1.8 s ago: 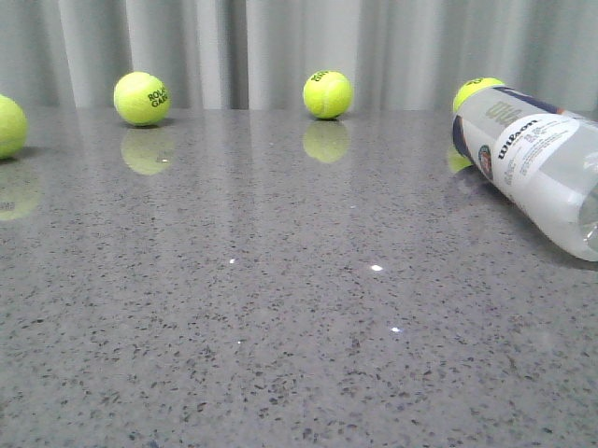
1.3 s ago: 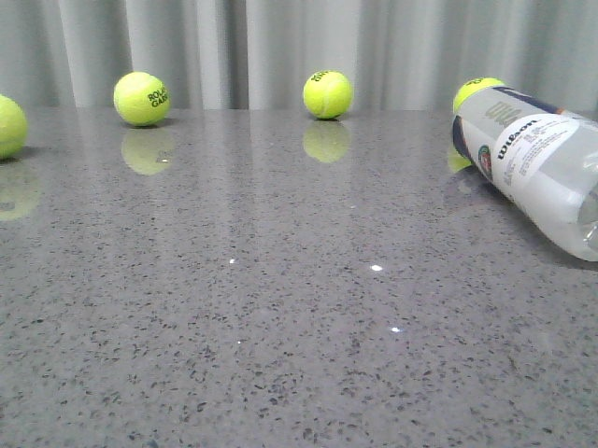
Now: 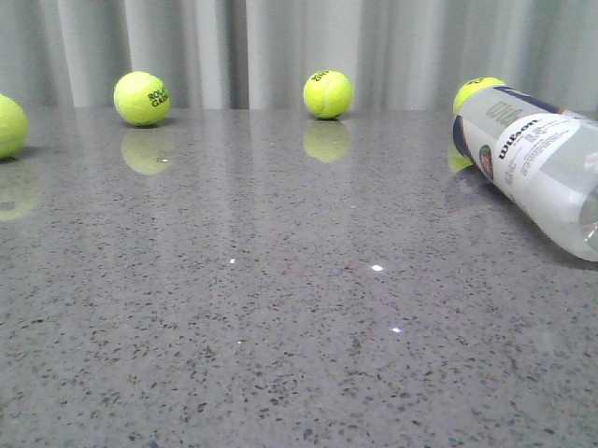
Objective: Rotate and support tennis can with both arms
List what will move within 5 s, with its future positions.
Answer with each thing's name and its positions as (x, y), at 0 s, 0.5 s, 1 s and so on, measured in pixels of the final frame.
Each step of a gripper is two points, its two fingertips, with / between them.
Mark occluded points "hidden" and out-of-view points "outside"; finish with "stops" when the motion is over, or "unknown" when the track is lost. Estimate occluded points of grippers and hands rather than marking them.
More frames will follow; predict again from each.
Wilson tennis ball can: (542, 162) (542, 162) (542, 162) (543, 162) (553, 156) (461, 98) (365, 138) (347, 158) (347, 165) (348, 183) (350, 222)
robot's right gripper: outside outside outside outside (579, 212)/outside (487, 142)/(533, 141) (398, 217)/(394, 181) (391, 244)/(384, 201) (393, 230)/(386, 185) (443, 103)/(450, 99) (536, 74)/(536, 74)

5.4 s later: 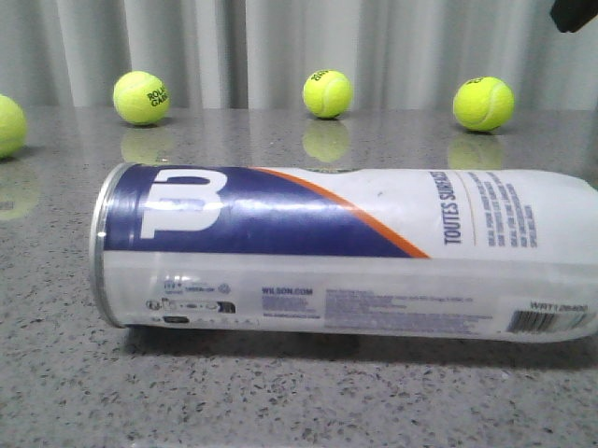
Wilson tennis ball can: (351, 253) (352, 240) (353, 227) (350, 199) (347, 177) (346, 172) (346, 174) (347, 185) (350, 204) (353, 213) (335, 119)
robot's left gripper: outside outside outside outside outside outside outside outside (114, 168)/(159, 88) (262, 223)/(294, 145) (311, 101)/(313, 95)

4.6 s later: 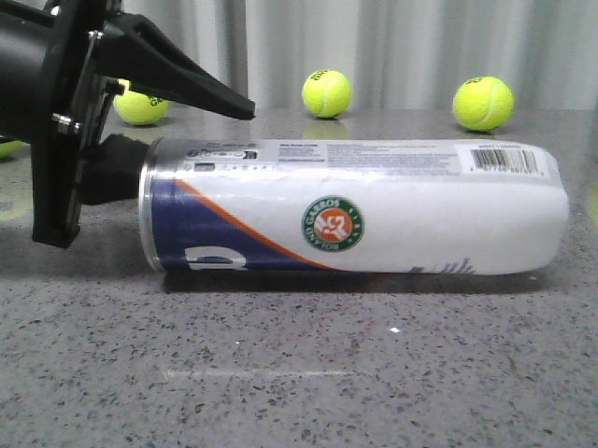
Wilson tennis ball can: (353, 206) (331, 97) (277, 9) (137, 17) (160, 57) (155, 63) stops
robot's left gripper: (285, 206)/(307, 146) (312, 62)/(313, 57) outside outside outside outside outside outside outside outside outside

